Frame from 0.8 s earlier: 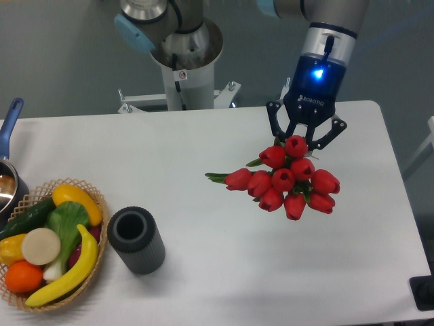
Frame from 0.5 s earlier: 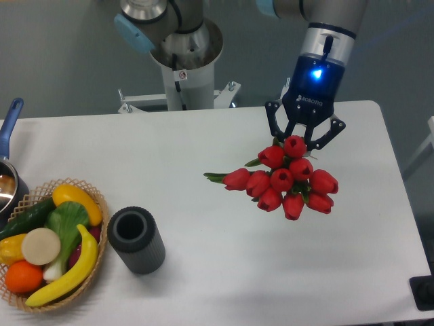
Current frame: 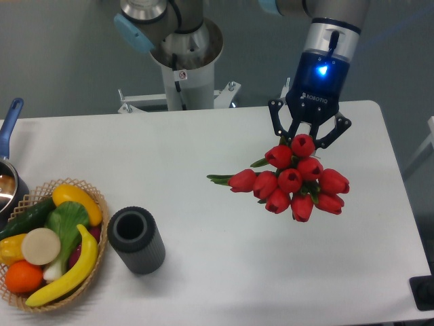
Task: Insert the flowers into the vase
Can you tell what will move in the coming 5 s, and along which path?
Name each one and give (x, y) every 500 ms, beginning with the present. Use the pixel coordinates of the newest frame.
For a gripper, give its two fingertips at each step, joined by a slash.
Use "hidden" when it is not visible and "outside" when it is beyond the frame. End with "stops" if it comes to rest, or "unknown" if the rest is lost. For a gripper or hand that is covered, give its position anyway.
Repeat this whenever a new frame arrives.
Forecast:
red tulip bouquet: (291, 178) (279, 187) (214, 202) (146, 183) (90, 167) (76, 159) (85, 171) (79, 177) (74, 183) (75, 190) (84, 202)
gripper: (300, 168)/(283, 163) (297, 174)/(280, 169) (242, 198)/(227, 190) (181, 194)/(167, 183) (126, 187)/(114, 174) (112, 187)/(102, 172) (114, 199)/(106, 183) (108, 205)/(100, 189) (102, 205)/(95, 189) (102, 209)/(94, 192) (109, 220)/(101, 203)

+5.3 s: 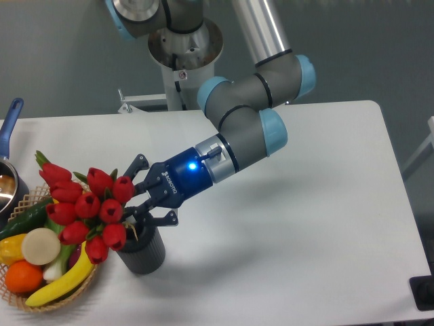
red tulip bouquet: (90, 210) (95, 216) (96, 216) (97, 216) (99, 218) (101, 218) (105, 217) (108, 211) (107, 209) (107, 207) (109, 202)
gripper: (114, 224)/(106, 207) (118, 229)/(110, 213) (119, 229)/(111, 214) (119, 230)/(112, 215) (121, 232)/(114, 217) (126, 233)/(117, 216) (130, 236)/(117, 212) (136, 235)/(119, 202) (157, 225)/(133, 188) (215, 206)/(183, 177) (301, 159)/(260, 146)

